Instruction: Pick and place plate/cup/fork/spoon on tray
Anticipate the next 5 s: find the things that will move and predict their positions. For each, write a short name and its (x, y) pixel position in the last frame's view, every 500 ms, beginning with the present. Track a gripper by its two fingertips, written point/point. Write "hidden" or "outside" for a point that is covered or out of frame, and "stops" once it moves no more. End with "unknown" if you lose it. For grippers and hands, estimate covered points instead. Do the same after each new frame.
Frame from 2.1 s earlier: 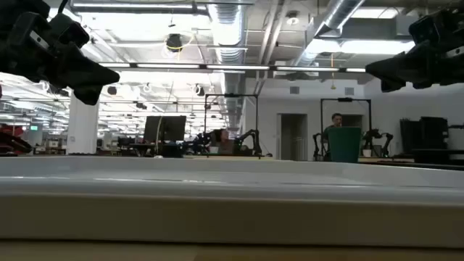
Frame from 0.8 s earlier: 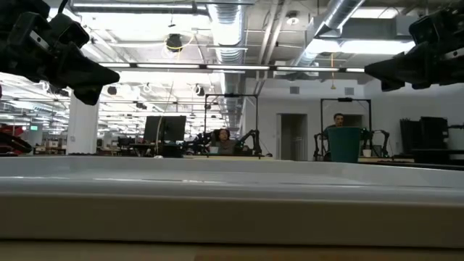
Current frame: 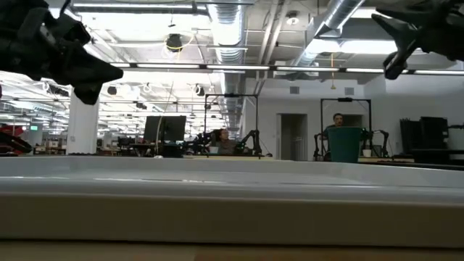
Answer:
teal cup: (344, 146) (344, 146) (344, 146) (344, 146) (344, 146) (344, 146) (342, 142) (331, 121) (320, 100) (313, 101) (310, 137)
robot's left gripper: (122, 75)/(122, 75) (129, 76)/(129, 76) (129, 20)/(126, 1) (146, 38)/(153, 18) (153, 58)/(162, 38) (151, 63)/(161, 45) (147, 68)/(157, 52) (142, 74)/(152, 59) stops
robot's right gripper: (376, 9)/(370, 17) (366, 18)/(365, 25) (349, 29)/(354, 36) (347, 88)/(360, 93) (354, 116)/(371, 119) (347, 135)/(362, 137) (352, 145)/(354, 145) (334, 104)/(334, 104) (313, 72)/(314, 72) (318, 109)/(319, 109) (313, 130)/(314, 130)

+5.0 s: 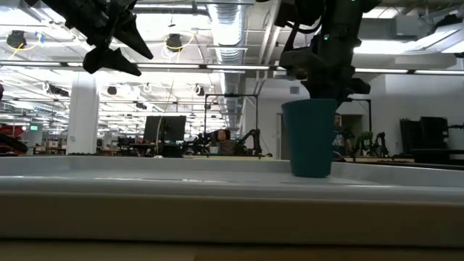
teal cup: (310, 137) (301, 135) stops
robot's right gripper: (313, 130)/(314, 130) (305, 129)/(306, 129) (301, 128)/(306, 129) (302, 128)/(306, 129) (296, 126)/(308, 131) (288, 104)/(303, 112) (293, 73)/(305, 81) (312, 115)/(325, 126) (291, 142)/(309, 157) (272, 155)/(289, 169) (277, 163)/(288, 172)

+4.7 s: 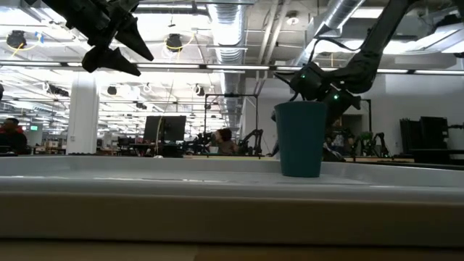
lime green plate: hidden hidden hidden (238, 149) (236, 109) (236, 56) (234, 31) (249, 32) (269, 64) (299, 143) (311, 163)
robot's right gripper: (270, 157)/(288, 171) (281, 167)/(285, 170) (281, 166)/(281, 166) (279, 144)/(279, 144) (277, 113)/(277, 113) (277, 62)/(277, 62) (280, 29)/(280, 29) (329, 28)/(329, 29) (365, 95)/(366, 96) (387, 141)/(388, 142) (396, 148)/(397, 149)

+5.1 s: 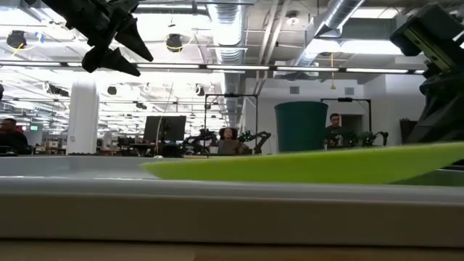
robot's right gripper: (401, 155)/(403, 156) (407, 159)/(415, 166) (394, 154)/(411, 171) (389, 133)/(419, 162) (406, 117)/(438, 141) outside outside outside outside outside (433, 66)/(438, 68)

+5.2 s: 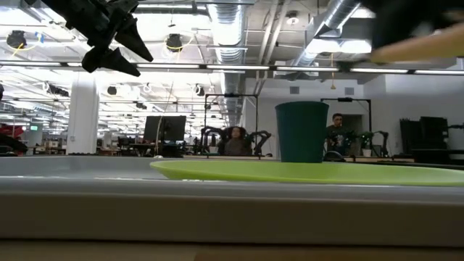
fork with peach handle: (417, 48) (232, 62) (117, 93) (128, 136) (111, 124) (91, 108) (61, 128) (92, 138) (98, 157) (99, 164) (100, 171)
robot's right gripper: (361, 53)/(364, 56) (211, 53)/(214, 57) (133, 76)/(137, 80) (140, 114)/(144, 117) (140, 111)/(143, 114) (125, 96)/(128, 99) (81, 102)/(84, 106) (120, 128)/(124, 130) (118, 155)/(122, 158) (107, 158)/(112, 161) (102, 152)/(124, 165)

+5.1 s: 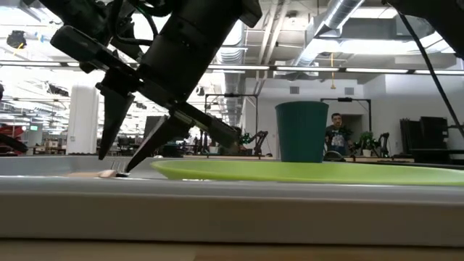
robot's left gripper: (137, 78)/(148, 66) (114, 104)/(123, 92) (102, 117)/(109, 97) (103, 101)/(103, 101) (99, 149)/(99, 149) (105, 172)/(105, 172) (112, 168)/(112, 168) (128, 161)/(128, 161) (113, 159)/(113, 159) (127, 159)/(127, 159) (120, 160)/(120, 160)
robot's right gripper: (102, 149)/(127, 163) (222, 73)/(243, 81) (306, 60)/(326, 64) (321, 47)/(339, 51) (310, 38)/(327, 43) (310, 39)/(327, 43) (307, 38)/(324, 43) (308, 38)/(325, 42) stops

